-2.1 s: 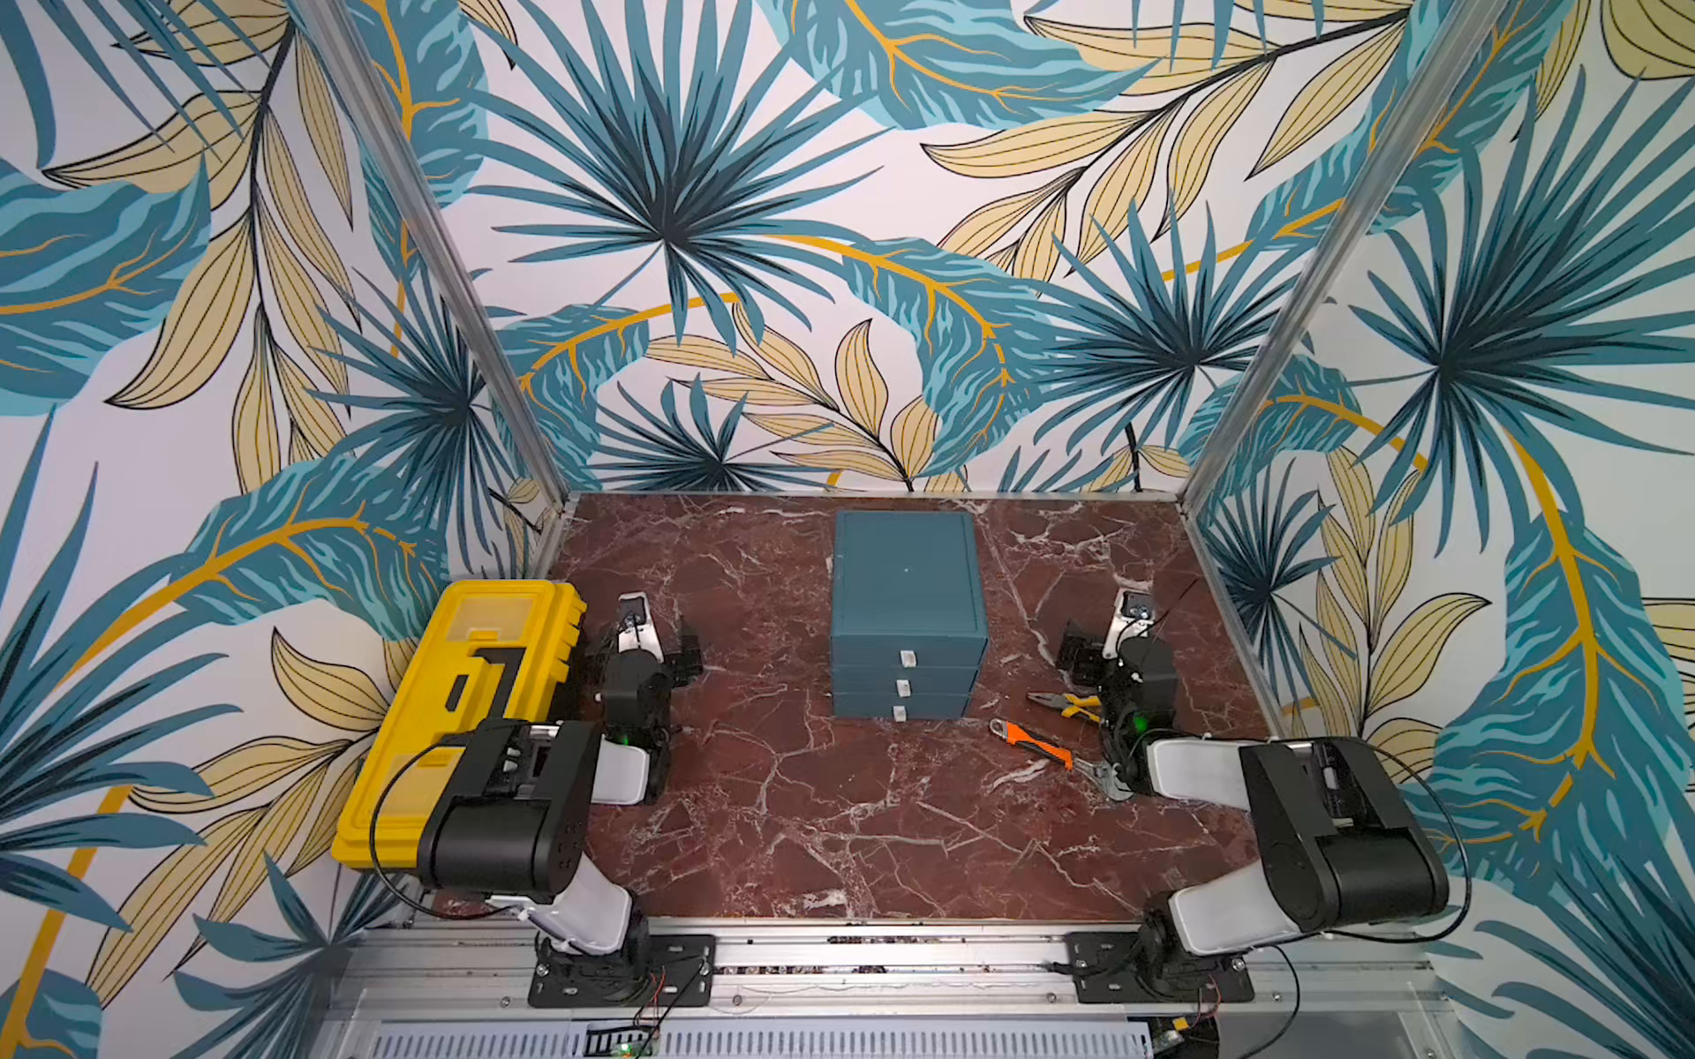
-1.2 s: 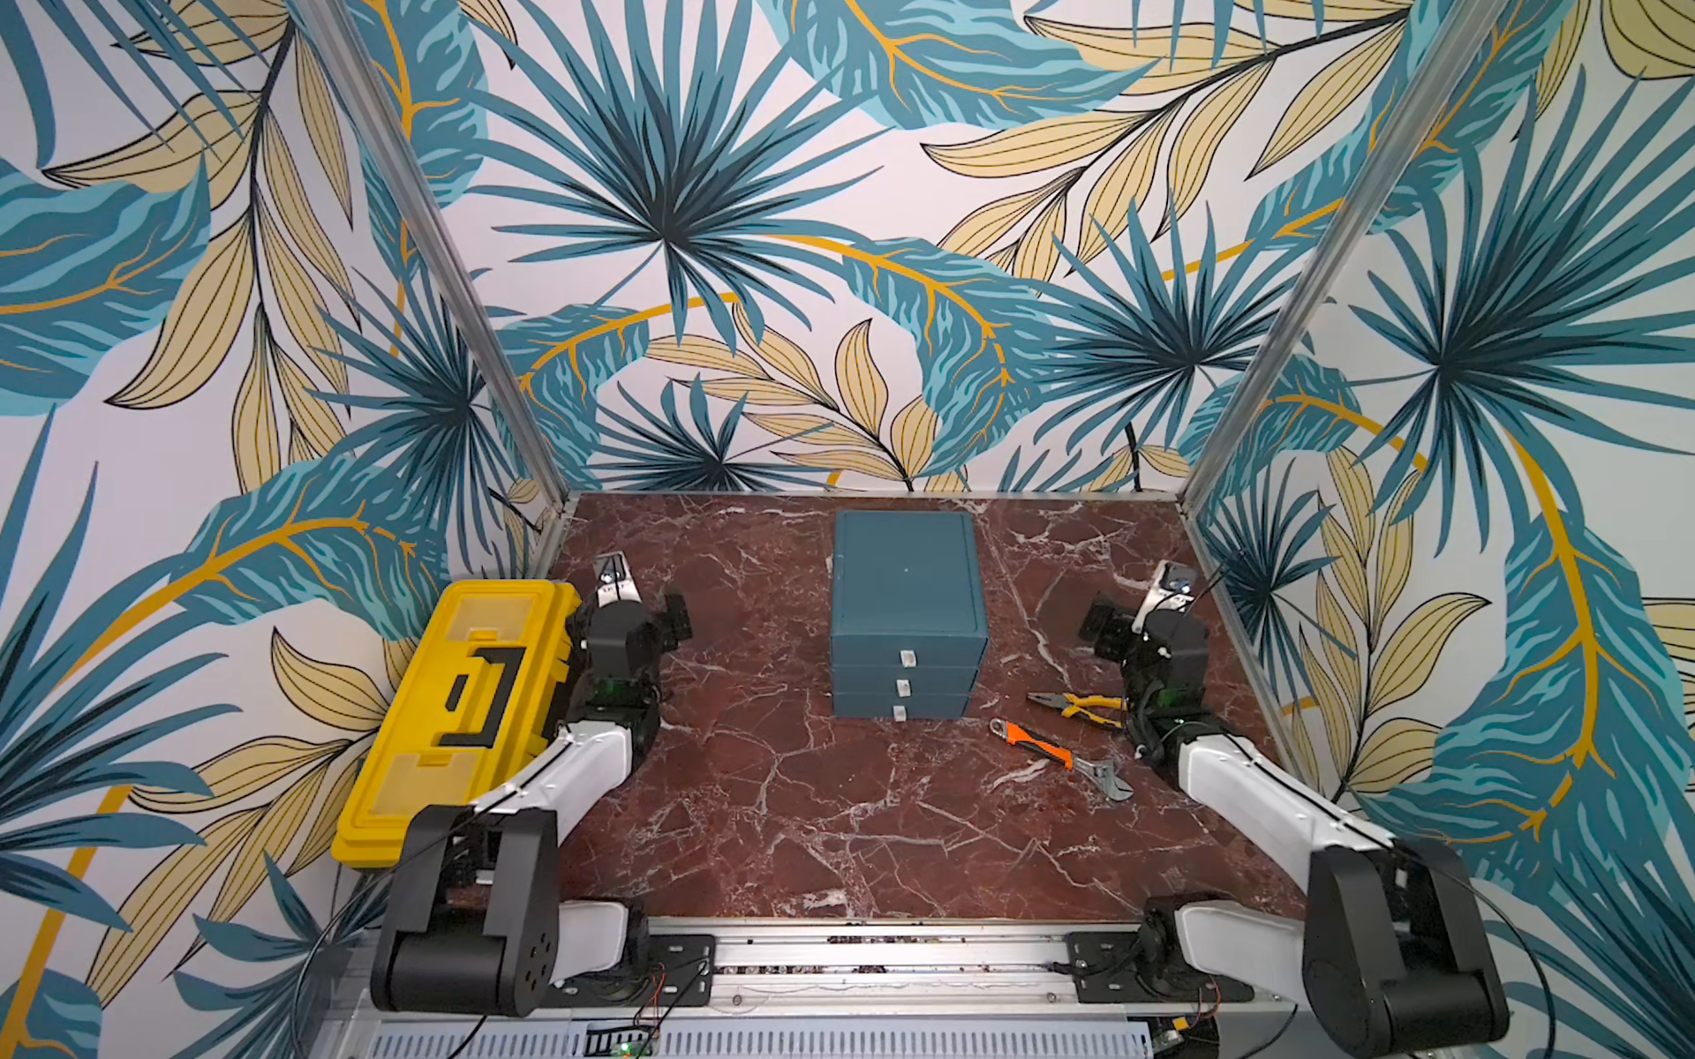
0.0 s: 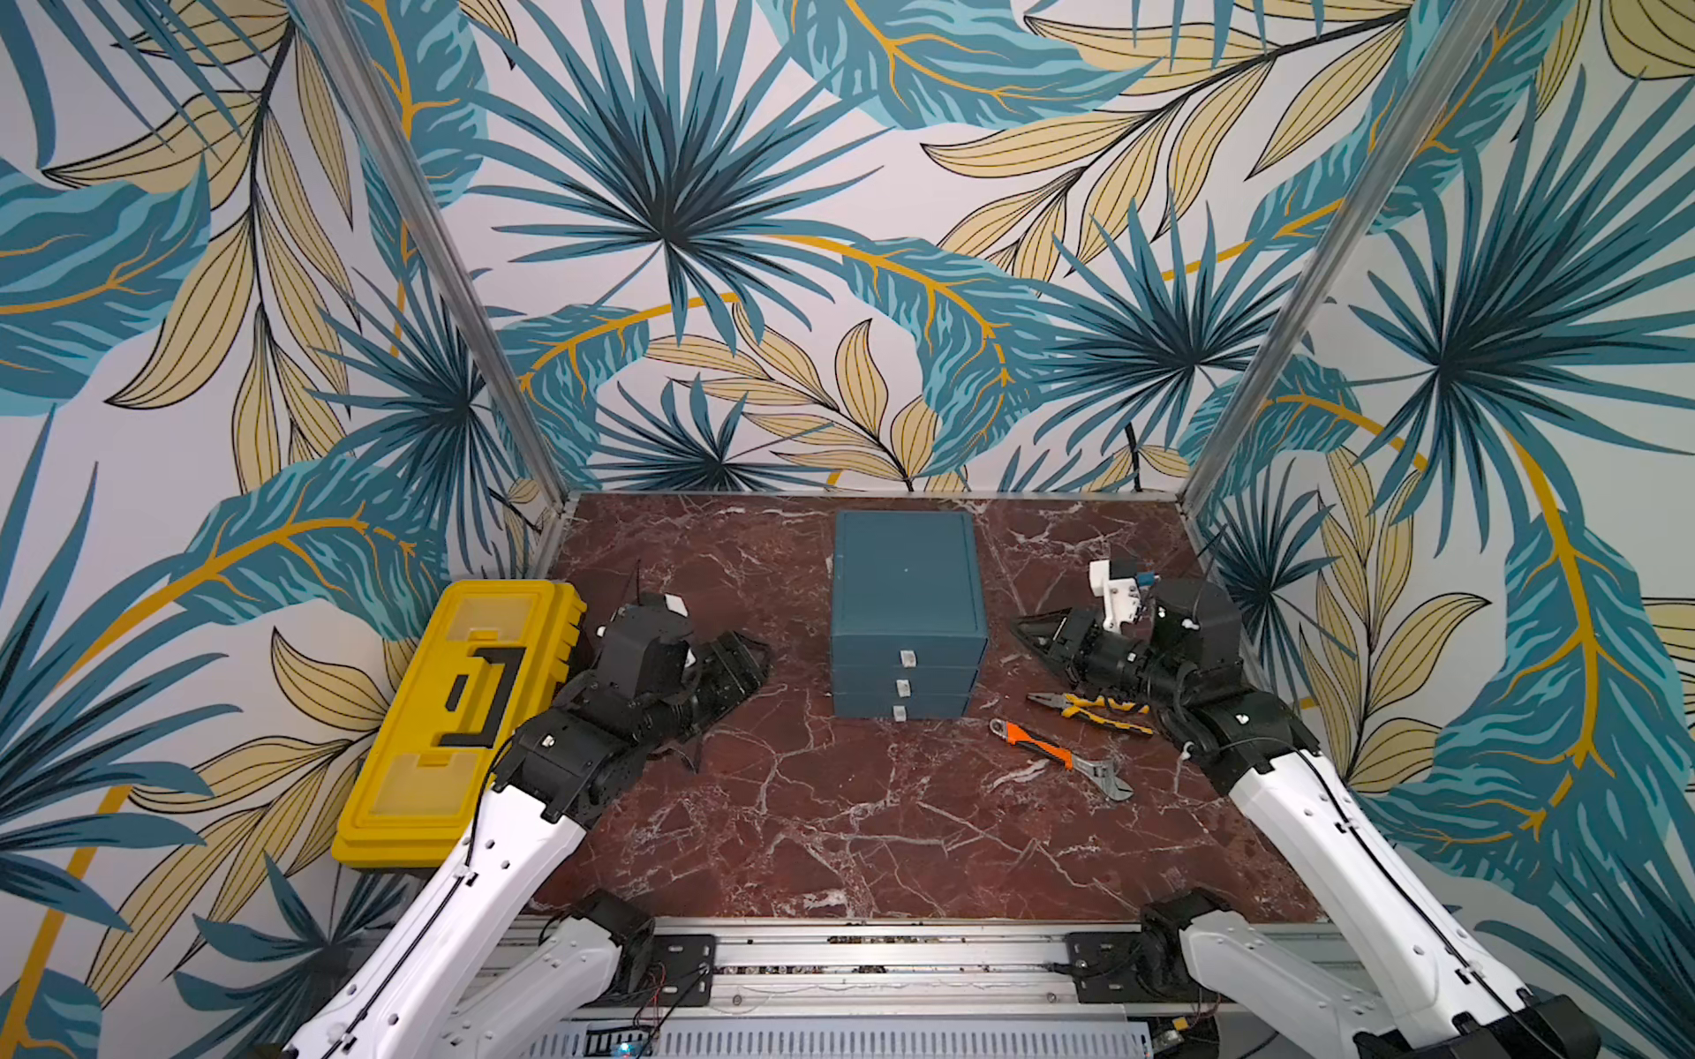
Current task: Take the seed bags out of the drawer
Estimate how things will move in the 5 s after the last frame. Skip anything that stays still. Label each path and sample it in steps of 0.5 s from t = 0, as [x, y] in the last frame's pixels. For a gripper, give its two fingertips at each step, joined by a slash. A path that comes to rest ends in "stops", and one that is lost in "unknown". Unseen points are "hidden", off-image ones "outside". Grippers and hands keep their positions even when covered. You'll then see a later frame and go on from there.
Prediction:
teal drawer cabinet: [906, 614] [906, 614] [908, 609] [895, 582] [895, 577] [894, 577] [891, 580] [879, 599] [858, 630] stops
teal drawer with white pull tab: [906, 590] [906, 590] [908, 585] [895, 559] [898, 553] [897, 553] [894, 556] [881, 576] [858, 609] stops
robot's left gripper: [734, 684]/[772, 652] [762, 682]/[805, 651] [751, 611]/[799, 580] [754, 606]/[805, 576] [725, 530]/[765, 491] [764, 504]/[792, 472] [802, 507]/[825, 478] [801, 544]/[824, 514] [737, 562]/[770, 526] [681, 576]/[729, 537] [735, 655]/[785, 613]
robot's right gripper: [1009, 622]/[1015, 632] [975, 682]/[979, 686] [962, 661]/[967, 665] [950, 616]/[959, 621] [981, 610]/[993, 618] [987, 542]/[1001, 556] [961, 511]/[973, 527] [933, 538]/[945, 554] [920, 575]/[937, 595] [997, 592]/[1022, 618] [921, 694]/[940, 711]

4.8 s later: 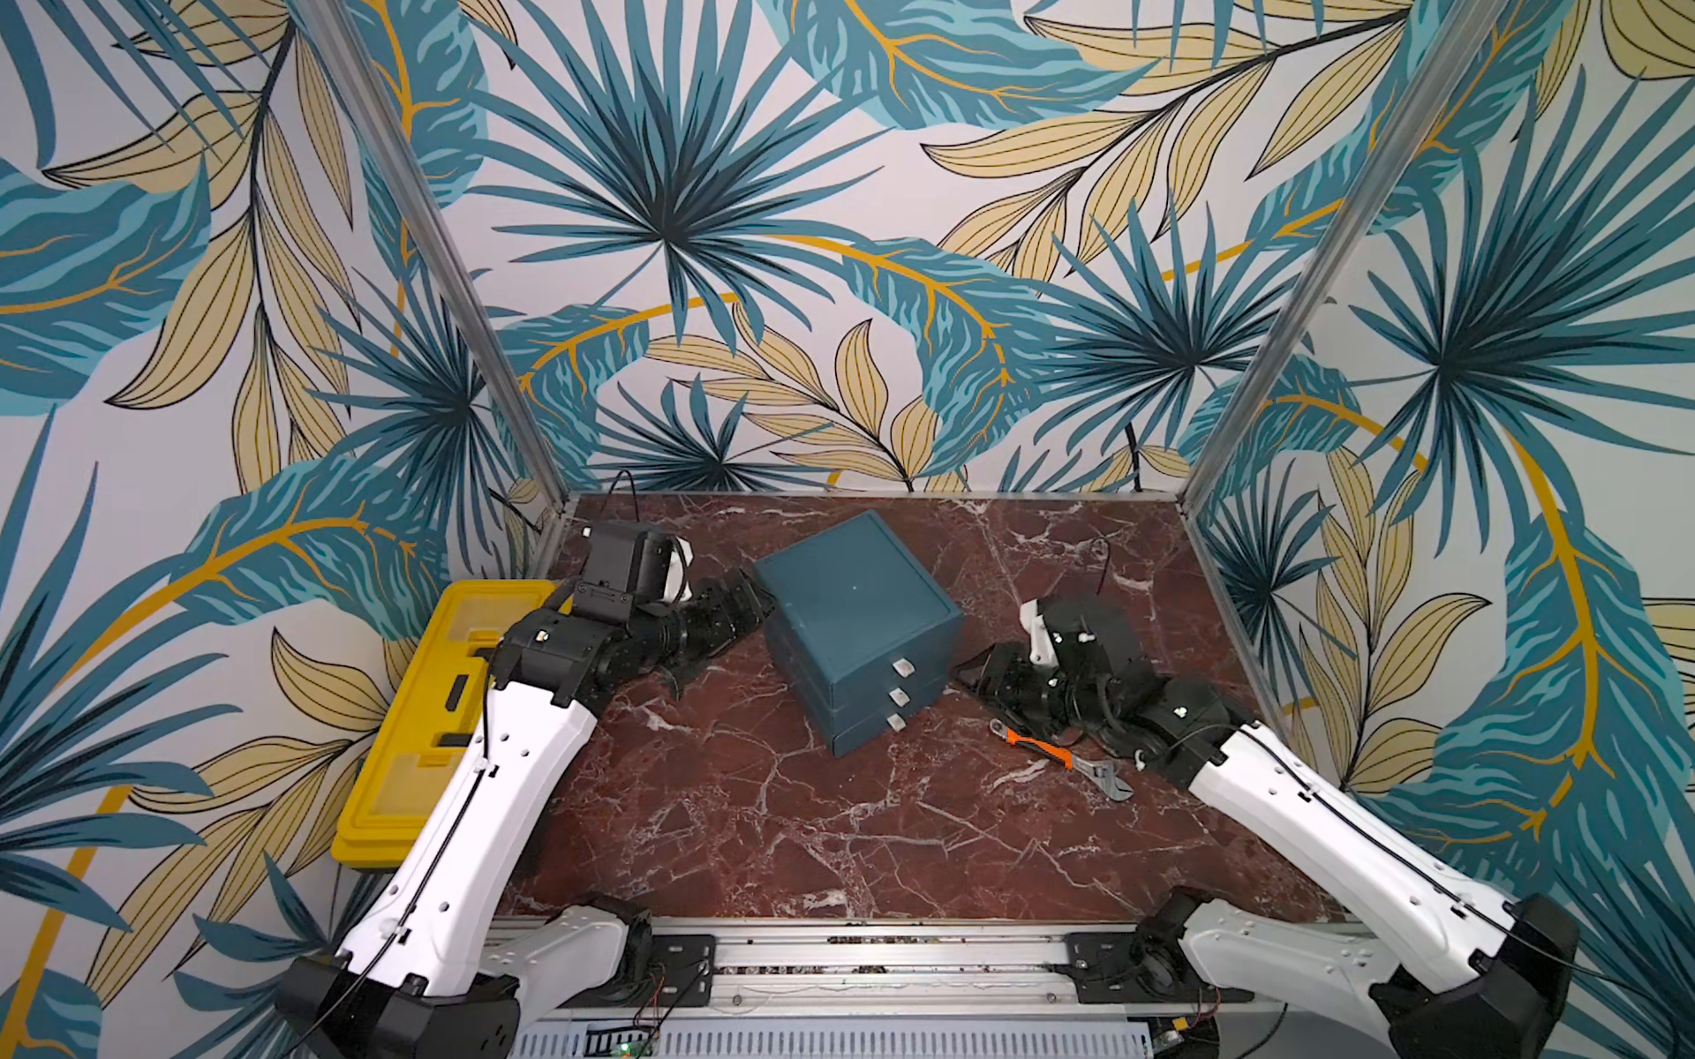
teal drawer with white pull tab: [858, 609] [858, 609] [858, 606] [853, 602] [873, 622] [897, 647] [916, 667] stops
robot's left gripper: [726, 644]/[777, 603] [744, 654]/[792, 613] [765, 651]/[808, 610] [777, 649]/[816, 611] [786, 641]/[818, 607] stops
robot's right gripper: [952, 672]/[972, 690] [899, 665]/[915, 682] [895, 658]/[908, 674] [894, 650]/[898, 655] [921, 668]/[922, 669] [954, 709]/[955, 710] [969, 724]/[970, 726] [971, 726]/[989, 744] [1009, 682]/[1049, 699] [932, 651]/[967, 647] [919, 648]/[952, 642]

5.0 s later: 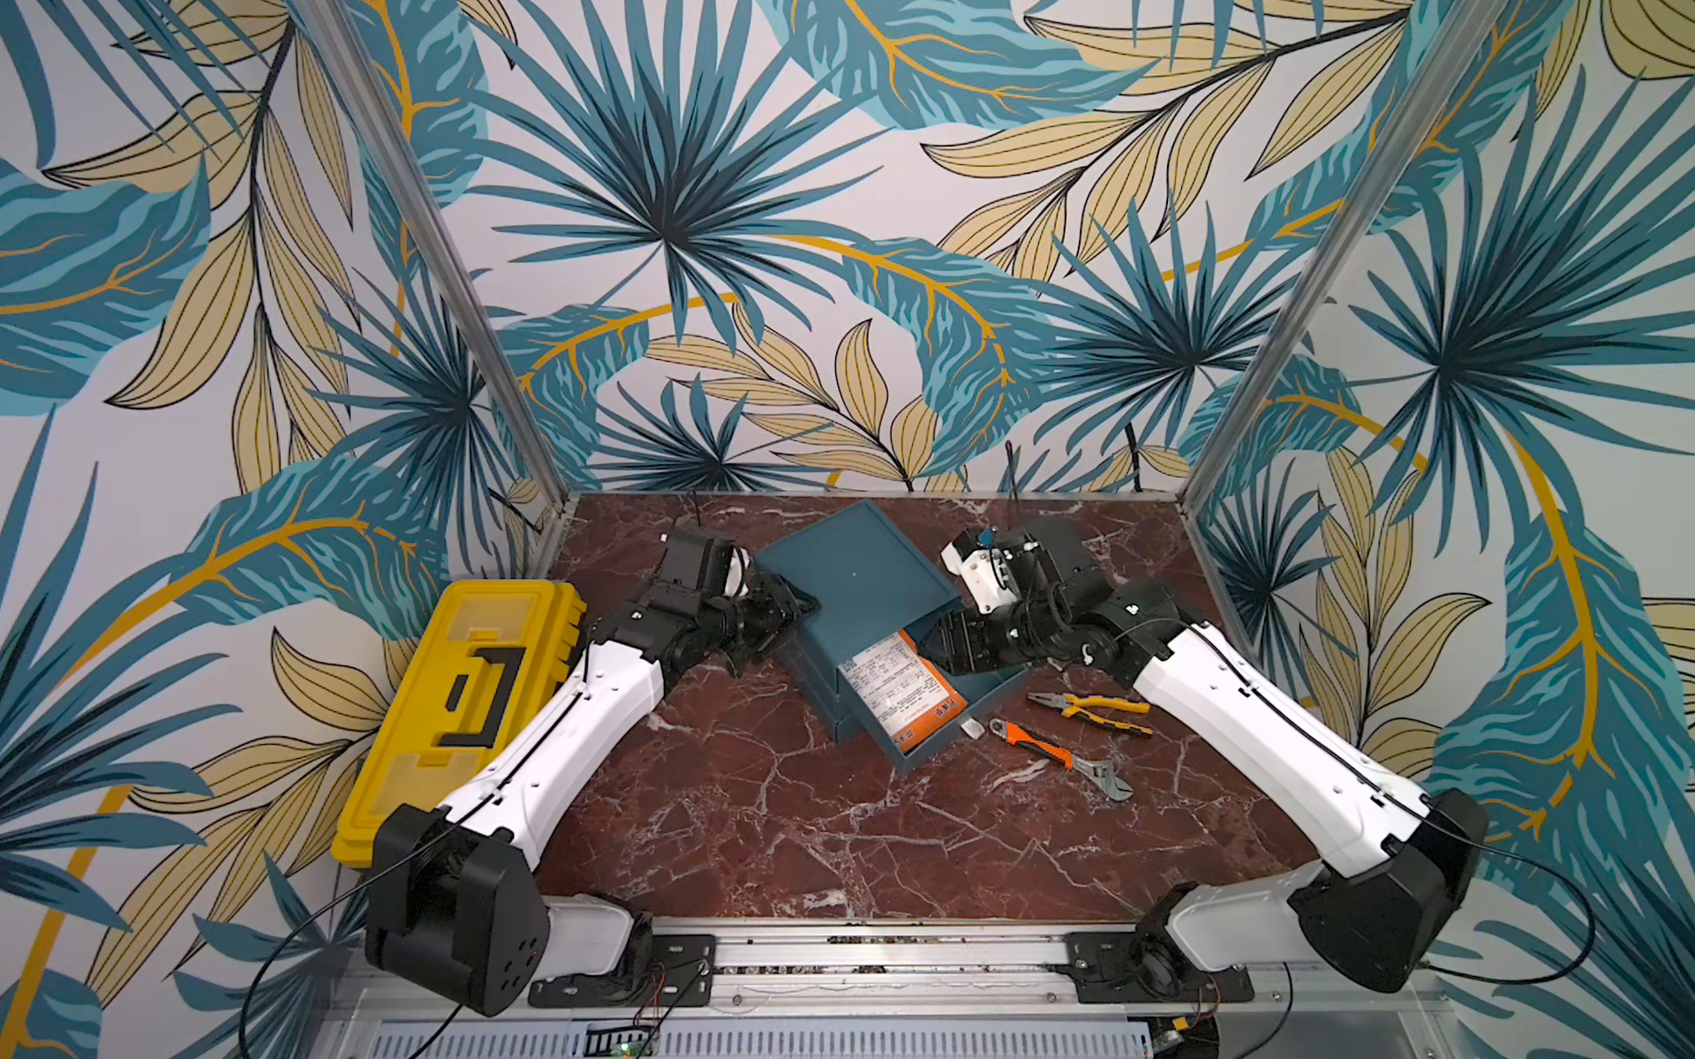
robot's right gripper: [919, 648]/[952, 642] [908, 660]/[939, 653] [901, 663]/[935, 656] [899, 665]/[923, 662] [897, 661]/[908, 661] [892, 657]/[893, 657] [896, 644]/[897, 644] [912, 651]/[913, 652] [933, 652]/[958, 660] [944, 646]/[978, 657] [938, 682]/[970, 694]

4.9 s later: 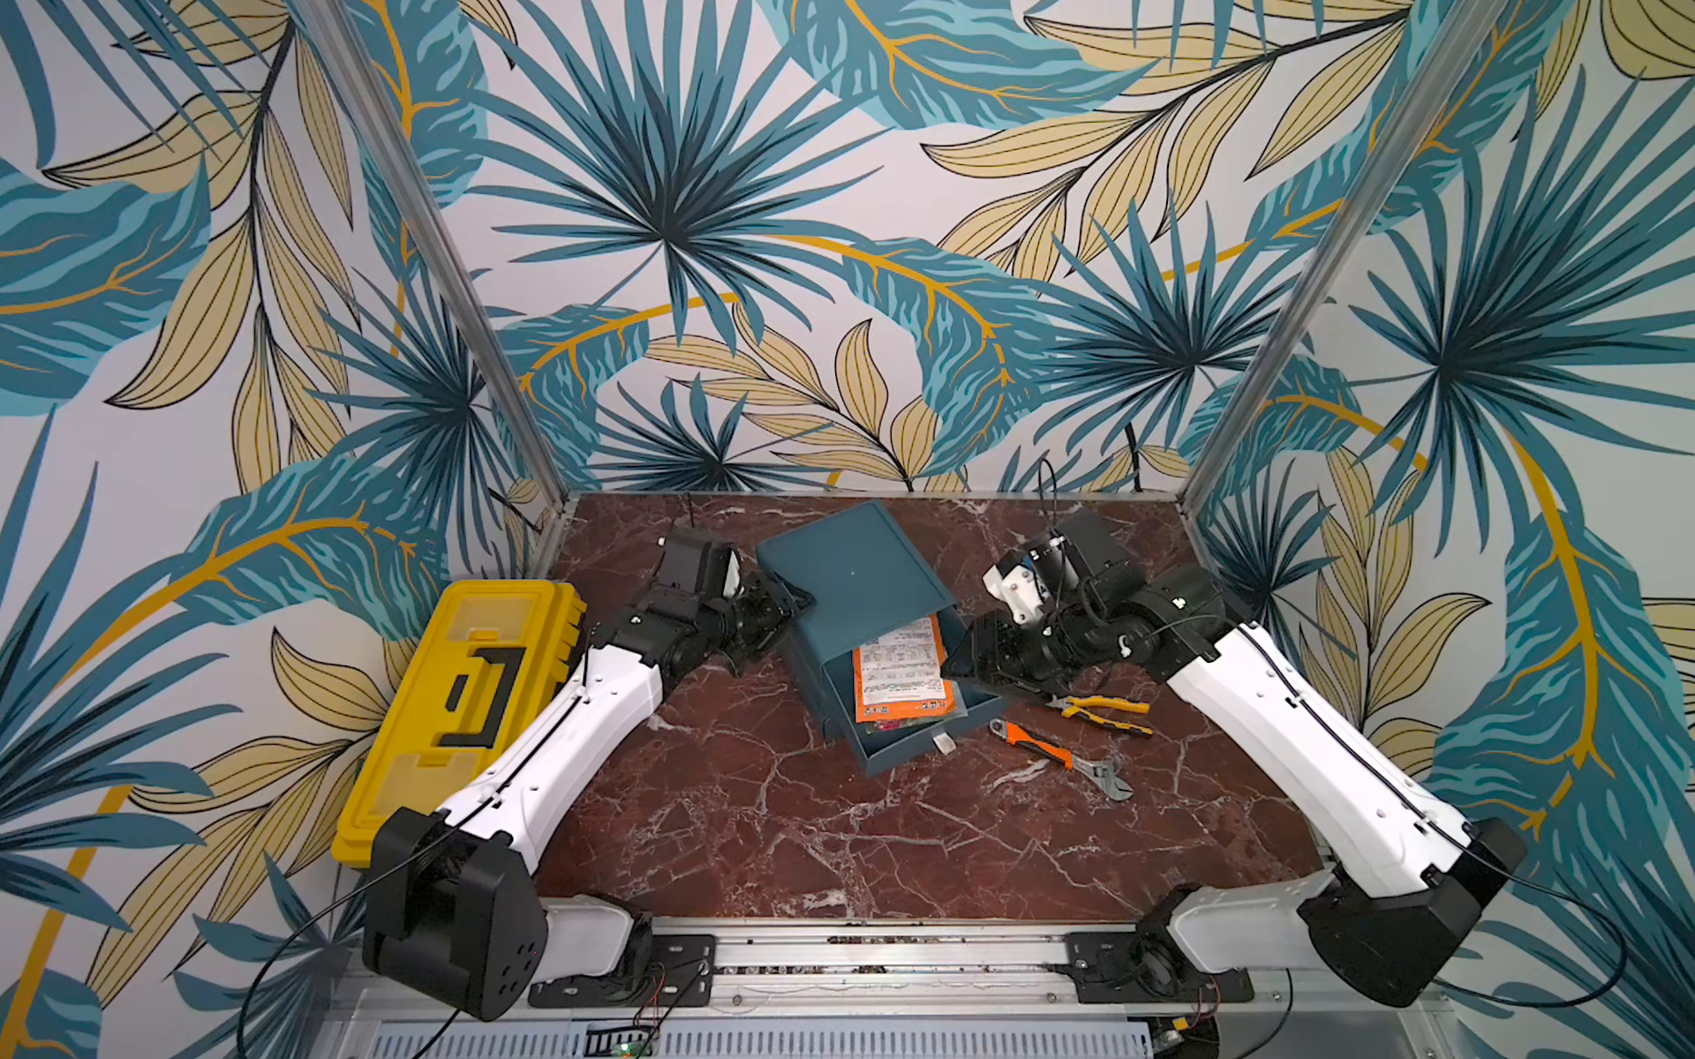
orange and white seed bag: [903, 667] [903, 667] [900, 666] [897, 669] [901, 676] [902, 677] [896, 681] [884, 685] [878, 687] [894, 674] [973, 621]
robot's right gripper: [943, 672]/[975, 684] [936, 700]/[962, 710] [931, 694]/[951, 702] [923, 690]/[942, 697] [921, 665]/[955, 671] [914, 667]/[955, 672] [908, 675]/[949, 682] [901, 672]/[930, 681] [883, 664]/[893, 670] [914, 652]/[915, 652] [990, 632]/[990, 633]

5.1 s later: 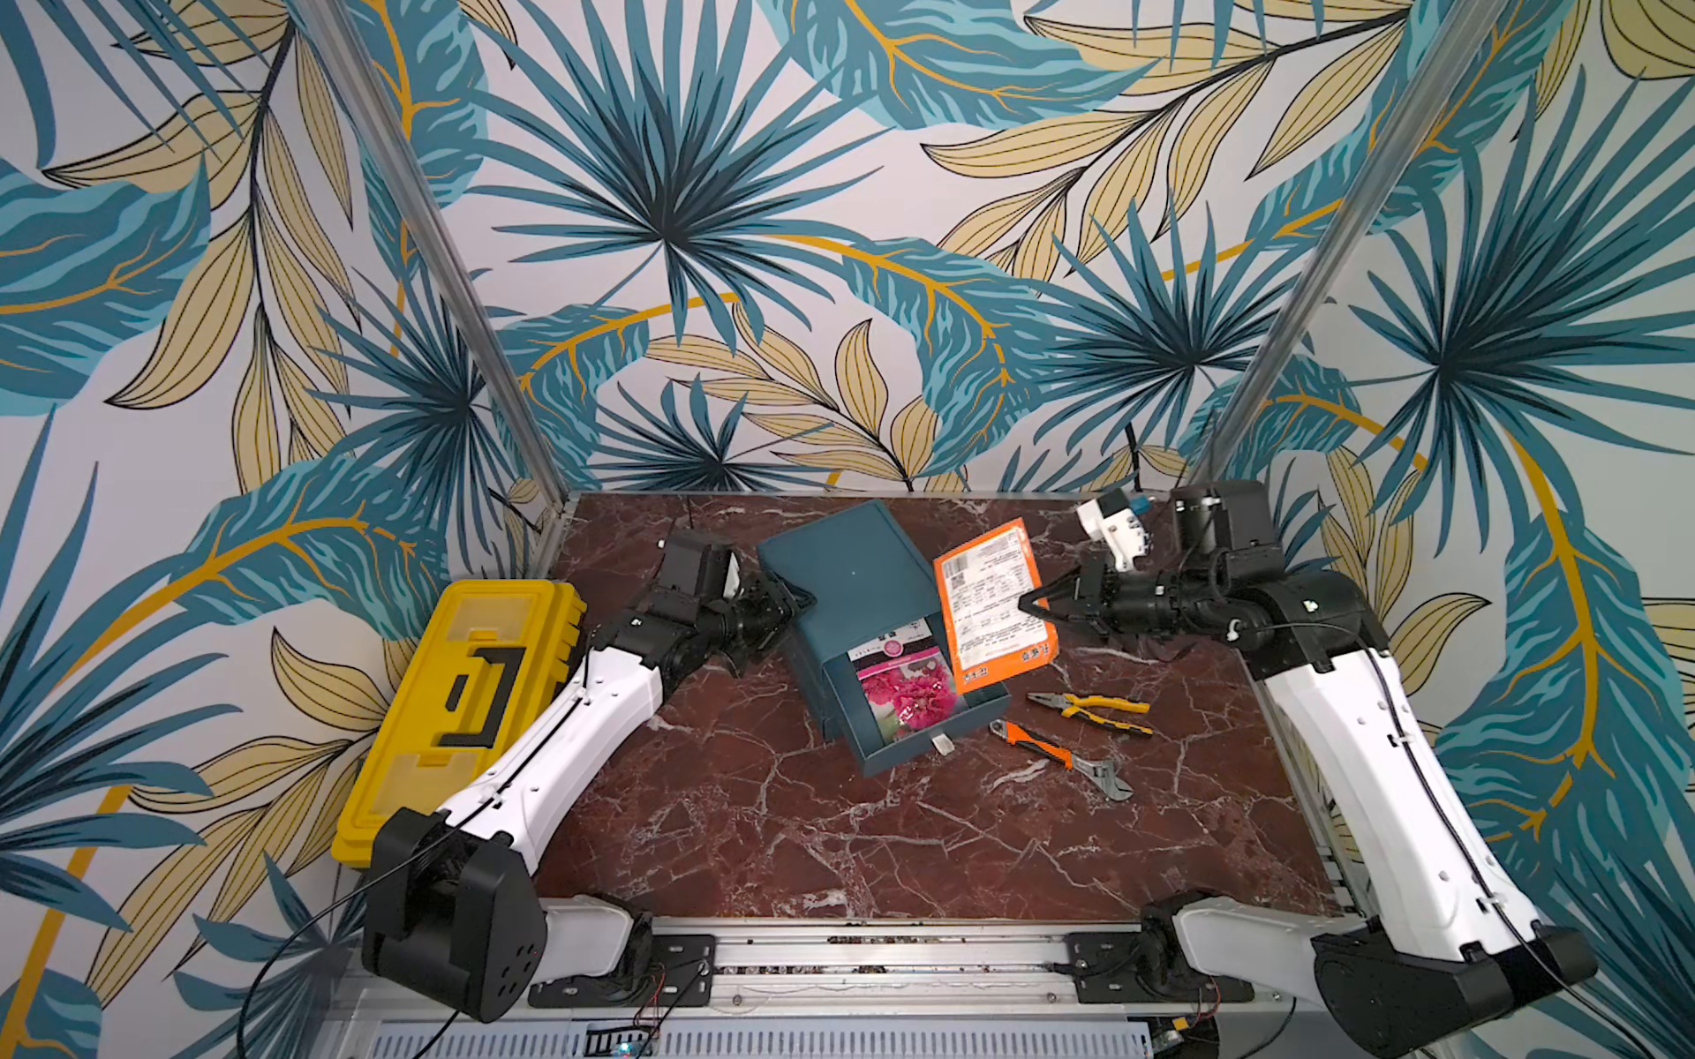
orange and white seed bag: [996, 606] [1030, 551] [1004, 594] [1006, 612] [1006, 612] hidden hidden hidden hidden [1006, 612] hidden
robot's left gripper: [792, 629]/[814, 601] [792, 629]/[814, 601] [790, 631]/[812, 602] [785, 637]/[811, 606] [782, 641]/[812, 605] [788, 651]/[823, 614] [800, 653]/[839, 619] stops
robot's right gripper: [1021, 603]/[1022, 604] [1045, 549]/[1045, 549] [1018, 590]/[1019, 590] [1043, 590]/[1073, 600] [1048, 534]/[1085, 546] [965, 626]/[1006, 633] [929, 664]/[980, 666] [917, 671]/[969, 668] [911, 683]/[964, 677] [900, 675]/[948, 672] [900, 664]/[951, 661]

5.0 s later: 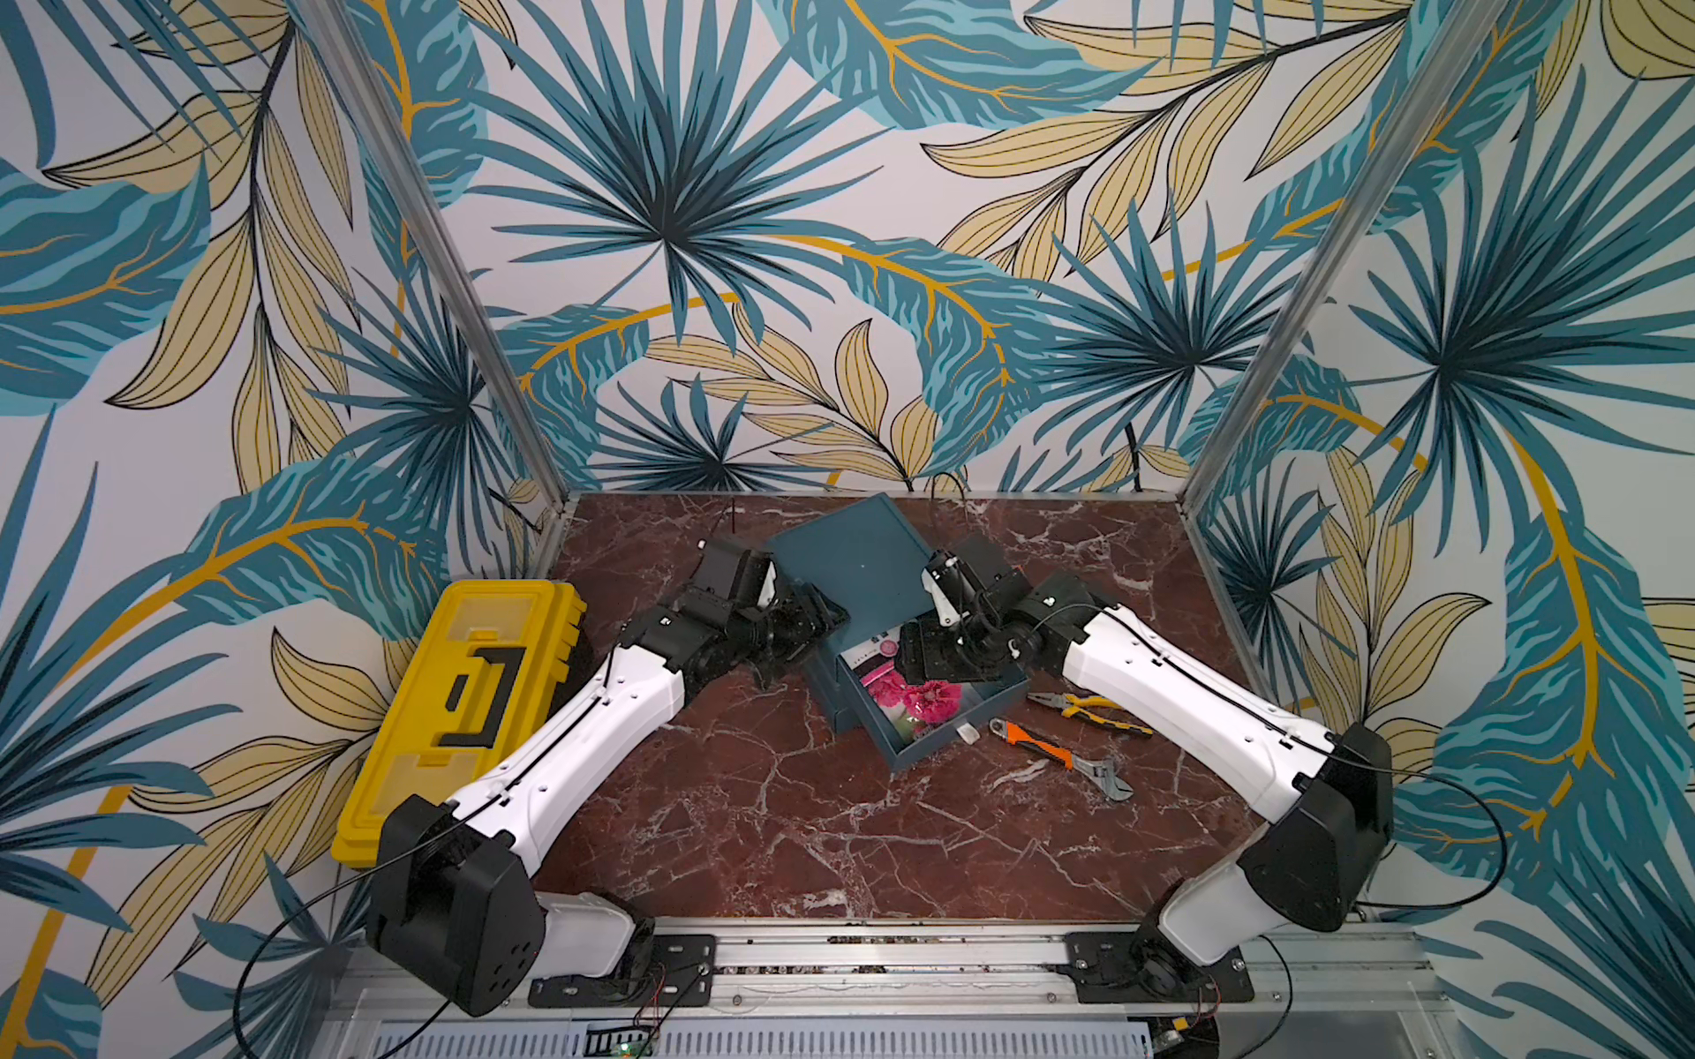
robot's right gripper: [897, 664]/[948, 662] [912, 662]/[966, 653] [910, 667]/[962, 659] [901, 665]/[948, 660] [904, 667]/[933, 666] [908, 656]/[923, 658] [918, 660]/[923, 661] [929, 650]/[930, 650] [942, 630]/[943, 630] [956, 639]/[964, 643] [945, 647]/[978, 653]

